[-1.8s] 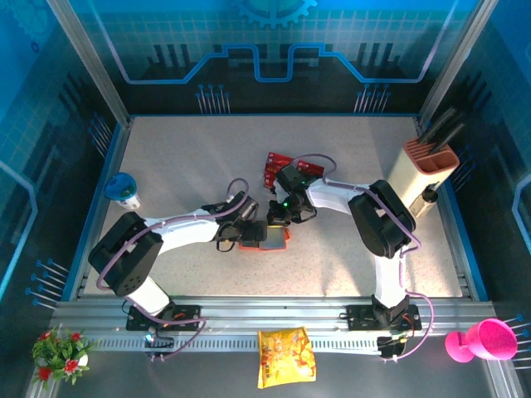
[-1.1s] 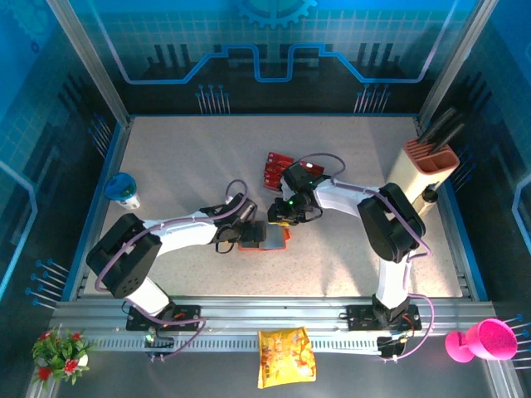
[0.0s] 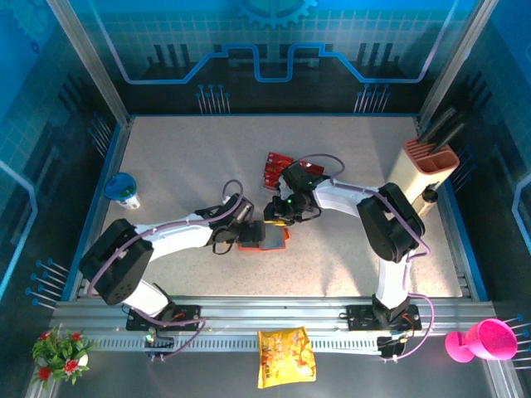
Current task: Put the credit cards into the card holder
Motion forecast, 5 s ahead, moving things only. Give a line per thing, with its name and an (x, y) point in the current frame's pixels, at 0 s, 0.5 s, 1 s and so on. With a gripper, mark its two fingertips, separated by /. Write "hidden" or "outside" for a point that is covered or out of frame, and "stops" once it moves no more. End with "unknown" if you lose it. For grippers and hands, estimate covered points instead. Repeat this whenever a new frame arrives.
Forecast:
red card holder with clear sleeves: (262, 235) (262, 235) (262, 236) (262, 235) (262, 235) (263, 235) (269, 235) (271, 235) stops
robot's left gripper: (231, 233)/(259, 232) (214, 221)/(241, 214) (206, 226)/(233, 218) (206, 231)/(232, 223) (214, 226)/(240, 217) (222, 220)/(249, 212) (229, 224)/(255, 218) (230, 224)/(256, 218) (229, 222)/(255, 215) (227, 226)/(253, 220) (227, 226)/(253, 220)
robot's right gripper: (266, 221)/(273, 223) (249, 222)/(259, 225) (239, 228)/(250, 231) (244, 215)/(255, 219) (282, 213)/(294, 215) (285, 229)/(295, 229) (301, 233)/(301, 233) (300, 208)/(312, 208) (299, 185)/(309, 181) (297, 198)/(305, 191) (299, 198)/(307, 191)

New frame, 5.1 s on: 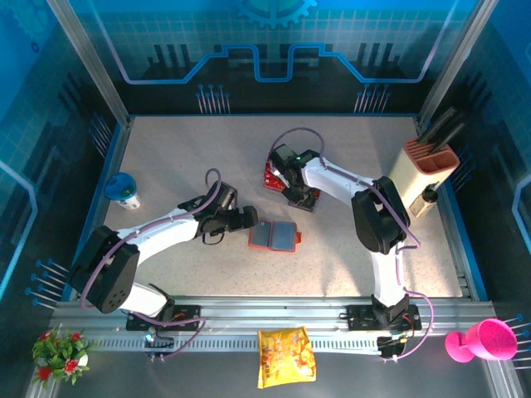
black credit card: (302, 200) (301, 200) (294, 199) (291, 208) (288, 218) (283, 225) (279, 219) (277, 221) (275, 225) (274, 228) (274, 232)
robot's left gripper: (227, 226)/(253, 220) (227, 226)/(253, 220) (227, 226)/(253, 220) (227, 225)/(253, 219) (236, 220)/(264, 222) (230, 225)/(258, 229) (224, 233)/(252, 237) stops
robot's right gripper: (300, 199)/(307, 192) (301, 198)/(304, 195) (300, 198)/(301, 197) (292, 192)/(293, 191) (291, 200)/(291, 200) (290, 223)/(290, 223) (286, 218)/(286, 218) (283, 221)/(284, 221) (281, 224)/(281, 224) (280, 227)/(280, 227) (281, 231)/(281, 231)

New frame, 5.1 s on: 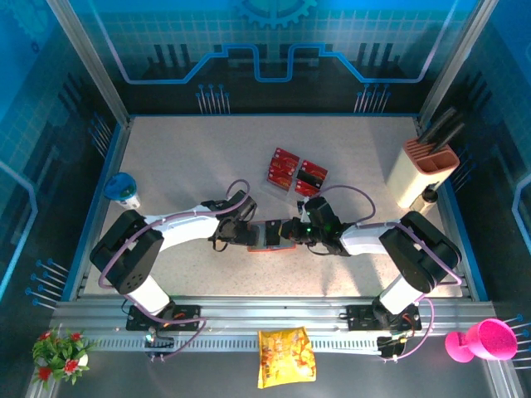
black credit card: (274, 233) (273, 235) (265, 235) (264, 236) (262, 236) (260, 236) (260, 236) (259, 237) (257, 237) (255, 237) (253, 238)
robot's left gripper: (222, 236)/(250, 239) (222, 236)/(250, 239) (223, 236)/(250, 239) (221, 233)/(249, 233) (211, 237)/(239, 233) stops
robot's right gripper: (281, 232)/(281, 232) (281, 235)/(282, 235) (273, 235)/(274, 235) (266, 234)/(273, 235) (268, 225)/(269, 225) (268, 236)/(268, 236) (270, 236)/(271, 236) (262, 239)/(263, 239) (265, 232)/(266, 232) (269, 239)/(269, 238) (263, 238)/(264, 238)

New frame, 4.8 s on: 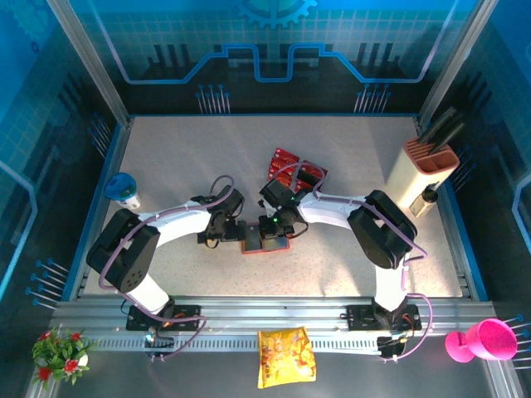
robot's left gripper: (211, 238)/(239, 237) (212, 237)/(240, 235) (212, 231)/(240, 227) (210, 235)/(238, 230) (210, 235)/(238, 231) (211, 228)/(239, 225) (231, 227)/(260, 223) (236, 233)/(265, 230) (238, 236)/(267, 233) (234, 237)/(262, 235) (233, 237)/(261, 235)
robot's right gripper: (264, 238)/(264, 238) (264, 238)/(264, 238) (265, 232)/(266, 232) (264, 234)/(265, 234) (262, 233)/(262, 233) (281, 216)/(281, 216) (281, 221)/(282, 221) (281, 226)/(281, 226) (277, 229)/(277, 229) (277, 228)/(278, 228) (274, 225)/(279, 225)

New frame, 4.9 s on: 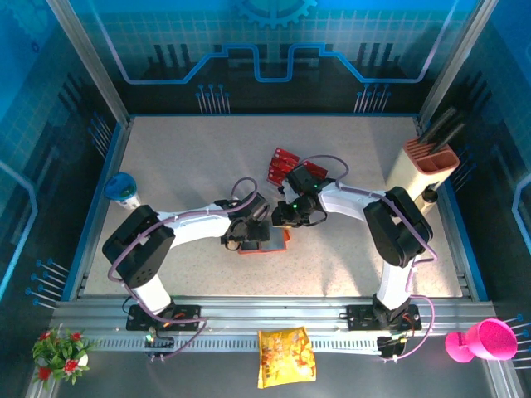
robot's left gripper: (233, 237)/(261, 235) (233, 237)/(261, 235) (233, 237)/(261, 235) (225, 228)/(254, 224) (211, 223)/(240, 215) (202, 225)/(230, 216) (204, 222)/(232, 213) (215, 226)/(242, 218) (222, 232)/(250, 227) stops
robot's right gripper: (274, 225)/(280, 226) (272, 228)/(278, 229) (270, 229)/(275, 230) (260, 223)/(265, 225) (245, 216)/(253, 218) (231, 230)/(239, 232) (240, 205)/(248, 208) (281, 180)/(291, 180) (304, 184)/(312, 181) (305, 185)/(311, 181) (305, 191)/(309, 188)

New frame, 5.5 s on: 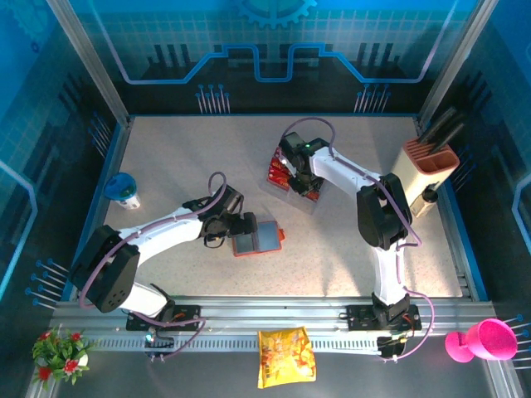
red credit card: (307, 192) (300, 189) (293, 187) (283, 192) (264, 220) (260, 224) (256, 228) (257, 231) (256, 235) (256, 237) (253, 239)
robot's left gripper: (223, 232)/(250, 227) (223, 233)/(250, 227) (225, 228)/(253, 224) (222, 228)/(251, 225) (212, 242)/(240, 239) (208, 245)/(237, 242) stops
robot's right gripper: (305, 191)/(310, 188) (305, 188)/(308, 186) (304, 180)/(304, 180) (283, 188)/(284, 188) (268, 217)/(269, 217) (265, 220)/(265, 220) (262, 225)/(263, 225) (264, 228)/(264, 228) (263, 233)/(263, 233) (264, 236)/(264, 236) (259, 237)/(259, 237)

